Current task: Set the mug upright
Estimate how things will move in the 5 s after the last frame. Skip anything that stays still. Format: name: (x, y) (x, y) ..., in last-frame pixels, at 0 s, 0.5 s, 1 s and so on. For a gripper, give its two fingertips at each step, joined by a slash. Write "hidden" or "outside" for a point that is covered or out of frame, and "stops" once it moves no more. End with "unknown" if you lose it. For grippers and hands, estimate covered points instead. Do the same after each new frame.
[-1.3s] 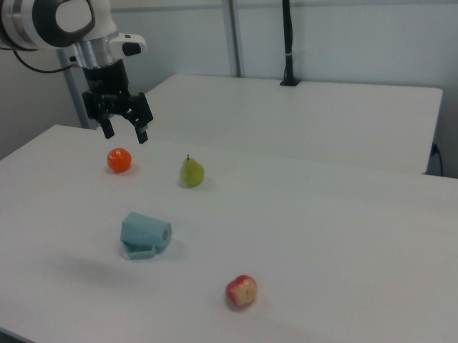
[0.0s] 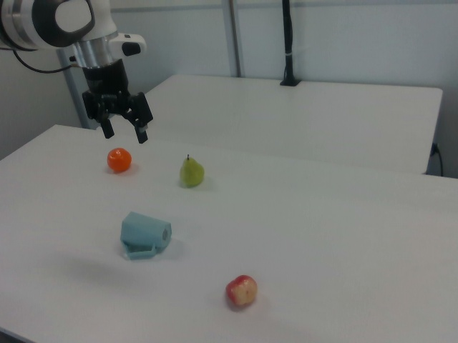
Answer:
teal mug: (145, 234) (145, 234) (145, 234) (145, 234) (145, 234) (145, 234) (146, 234) (147, 229) (147, 216) (133, 187) (104, 172)
black robot gripper: (110, 136)/(143, 141) (73, 139)/(106, 140) (52, 154)/(82, 147) (57, 181)/(82, 164) (87, 199)/(109, 181) (117, 218)/(135, 197) (137, 223)/(148, 210) (145, 215)/(148, 212) (145, 205)/(147, 202) (133, 178)/(136, 175) (109, 166)/(112, 165)

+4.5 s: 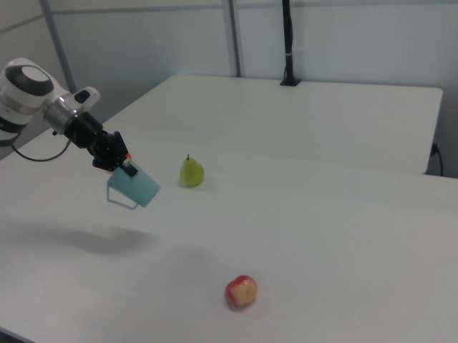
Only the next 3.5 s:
teal mug: (132, 185) (102, 171) (105, 180) (116, 194) (123, 203) (127, 207) stops
black robot gripper: (132, 176)/(135, 174) (107, 165)/(111, 164) (113, 175)/(117, 174) (127, 189)/(130, 189) (135, 198)/(138, 198) (139, 201)/(143, 201) (131, 182)/(150, 182) (124, 163)/(157, 162)

